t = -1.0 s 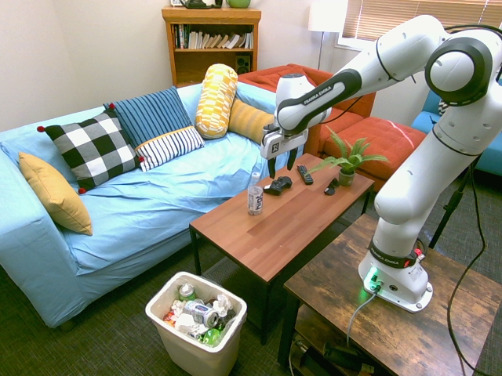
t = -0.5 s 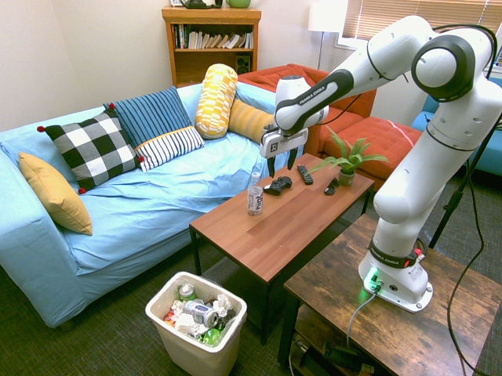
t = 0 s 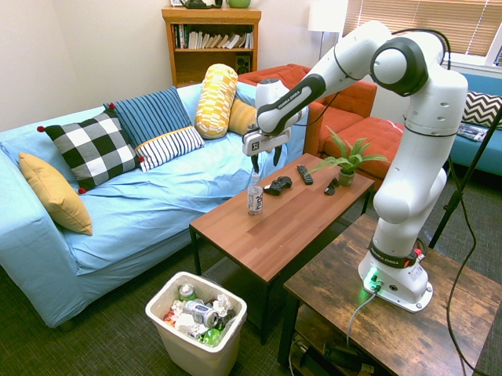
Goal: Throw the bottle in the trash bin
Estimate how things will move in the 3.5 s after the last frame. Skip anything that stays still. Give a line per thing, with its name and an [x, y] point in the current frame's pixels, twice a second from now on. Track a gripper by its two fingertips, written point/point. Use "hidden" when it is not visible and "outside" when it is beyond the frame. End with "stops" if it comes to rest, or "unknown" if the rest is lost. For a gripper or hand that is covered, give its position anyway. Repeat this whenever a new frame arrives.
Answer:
clear plastic water bottle: [255, 196] [255, 196] [255, 196] [255, 196] [252, 194] [237, 195] [206, 236] [186, 263]
robot gripper: [257, 173]/[275, 166] [251, 181]/[268, 174] [248, 187]/[264, 180] [249, 187]/[264, 180] [248, 183]/[258, 179] [233, 187]/[241, 182] [200, 229]/[208, 221] [178, 257]/[186, 247]

